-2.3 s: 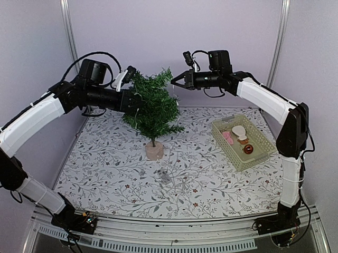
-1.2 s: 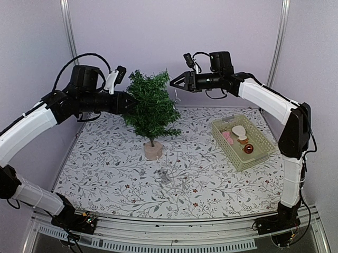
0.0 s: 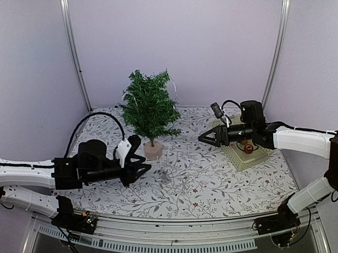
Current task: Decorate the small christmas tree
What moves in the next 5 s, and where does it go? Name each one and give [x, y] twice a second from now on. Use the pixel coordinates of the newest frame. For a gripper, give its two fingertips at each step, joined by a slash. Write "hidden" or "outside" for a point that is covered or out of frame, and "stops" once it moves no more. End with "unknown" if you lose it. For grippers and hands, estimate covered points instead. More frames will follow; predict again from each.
white string lights with battery box: [166, 150] [166, 150] [166, 150] [166, 150] [166, 150] [166, 150] [166, 147] [165, 143] [156, 137] [152, 135] [150, 133]
robot's left gripper: [145, 160]/[150, 166] [159, 169]/[164, 174] [163, 176]/[167, 179] [168, 175]/[173, 177] [162, 173]/[167, 174] [166, 173]/[171, 174] [166, 171]/[166, 171] [158, 153]/[158, 153] [136, 129]/[136, 129] [130, 112]/[130, 112] [126, 109]/[126, 109]
robot's right gripper: [199, 138]/[202, 136] [200, 139]/[203, 136] [201, 139]/[204, 136] [202, 138]/[205, 135] [203, 139]/[206, 135] [203, 139]/[206, 136] [203, 140]/[206, 136] [200, 142]/[203, 138] [190, 160]/[191, 151] [174, 177]/[174, 166] [160, 190]/[160, 178]

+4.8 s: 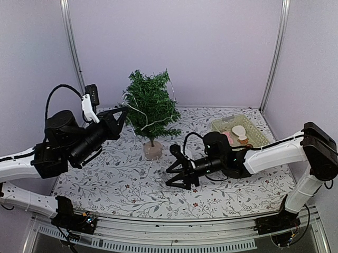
white string lights with battery box: [151, 134] [149, 132] [148, 130] [152, 126] [155, 122] [159, 116] [157, 112] [157, 110] [158, 109] [156, 105] [156, 101]
robot's left gripper: [127, 109]/[127, 109] [124, 107]/[124, 107] [117, 102]/[117, 102] [93, 96]/[93, 96] [90, 109]/[90, 109] [91, 105]/[91, 105] [97, 114]/[105, 109] [105, 107]/[113, 110] [128, 113]/[132, 120] [126, 107]/[126, 107] [110, 72]/[110, 72]
robot's right gripper: [166, 184]/[167, 172] [157, 193]/[157, 182] [158, 186]/[158, 185] [168, 155]/[168, 155] [178, 128]/[178, 128] [188, 72]/[188, 72] [179, 56]/[179, 56] [173, 50]/[173, 50] [173, 48]/[173, 48] [177, 44]/[177, 44] [189, 31]/[189, 31]

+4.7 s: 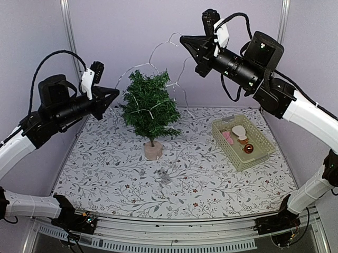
white string lights with battery box: [155, 103] [156, 99] [157, 98] [161, 101] [163, 103] [165, 105] [165, 110] [166, 115] [170, 112] [170, 115] [167, 120]
robot's left gripper: [118, 92]/[118, 92] [108, 68]/[108, 68] [111, 60]/[111, 60] [131, 62]/[131, 62] [130, 58]/[137, 60] [134, 63]/[139, 65] [127, 71]/[133, 71] [121, 85]/[126, 83] [100, 72]/[107, 71] [93, 82]/[102, 84] [113, 115]/[121, 124]
robot's right gripper: [182, 39]/[182, 39] [190, 33]/[190, 33] [191, 41]/[191, 41] [199, 50]/[200, 50] [207, 67]/[208, 67] [210, 76]/[210, 76] [204, 82]/[204, 82] [203, 84]/[203, 83] [214, 72]/[214, 72] [213, 80]/[213, 80] [196, 95]/[196, 95]

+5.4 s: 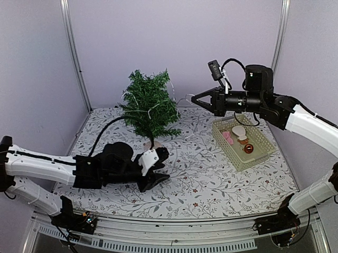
white string lights with battery box: [164, 123] [164, 123] [164, 123] [164, 123] [164, 123] [163, 124] [159, 128] [154, 130] [152, 129] [149, 127] [148, 126]
robot's left gripper: [164, 166]/[169, 177] [184, 162]/[191, 171] [188, 158]/[195, 165] [186, 156]/[193, 164] [191, 157]/[194, 162] [183, 164]/[183, 164] [153, 162]/[153, 162] [127, 162]/[127, 162] [115, 143]/[115, 143] [111, 129]/[111, 129] [111, 127]/[111, 127]
robot's right gripper: [192, 100]/[192, 100] [193, 101]/[193, 101] [194, 101]/[194, 100] [193, 100]/[193, 100] [193, 101]/[193, 101] [188, 104]/[188, 104] [166, 118]/[166, 118] [160, 127]/[164, 121] [187, 135]/[196, 126] [175, 170]/[180, 161] [164, 171]/[168, 163]

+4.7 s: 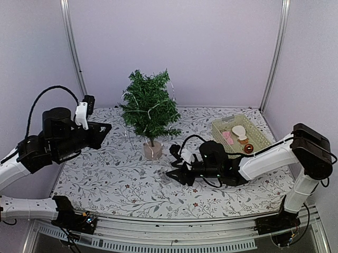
white string lights with battery box: [148, 126] [148, 126] [148, 126] [148, 126] [145, 125] [139, 121] [144, 109] [151, 95] [150, 91] stops
robot's left gripper: [110, 126]/[110, 126] [110, 126]/[110, 126] [111, 126]/[111, 126] [111, 125]/[111, 125] [99, 118]/[99, 118] [86, 113]/[86, 113] [82, 111]/[82, 111] [87, 102]/[87, 102] [90, 102]/[90, 102] [111, 109]/[111, 109] [106, 103]/[113, 106]
robot's right gripper: [167, 174]/[172, 165] [162, 173]/[166, 165] [165, 167]/[168, 161] [163, 167]/[164, 165] [160, 170]/[160, 170] [155, 145]/[155, 145] [161, 95]/[161, 95] [183, 42]/[183, 42] [179, 35]/[179, 35] [177, 34]/[177, 34] [168, 34]/[168, 34]

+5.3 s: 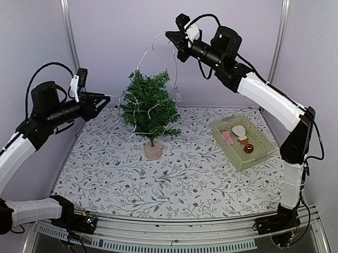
white string lights with battery box: [149, 93] [149, 94] [148, 93] [147, 90] [143, 87] [139, 87] [147, 95] [150, 95] stops
robot's left gripper: [104, 96]/[110, 99] [120, 86]/[123, 90] [125, 84]/[128, 89] [130, 81]/[132, 84] [107, 73]/[107, 73] [91, 74]/[91, 74] [94, 104]/[95, 104] [100, 110]/[104, 113] [119, 109]/[124, 116] [125, 115]/[131, 118] [125, 112]/[132, 115]
robot's right gripper: [167, 34]/[167, 34] [164, 35]/[164, 35] [163, 33]/[163, 33] [158, 28]/[158, 28] [159, 18]/[159, 18] [156, 22]/[156, 22] [156, 30]/[156, 30] [156, 30]/[156, 30] [155, 30]/[155, 30] stops

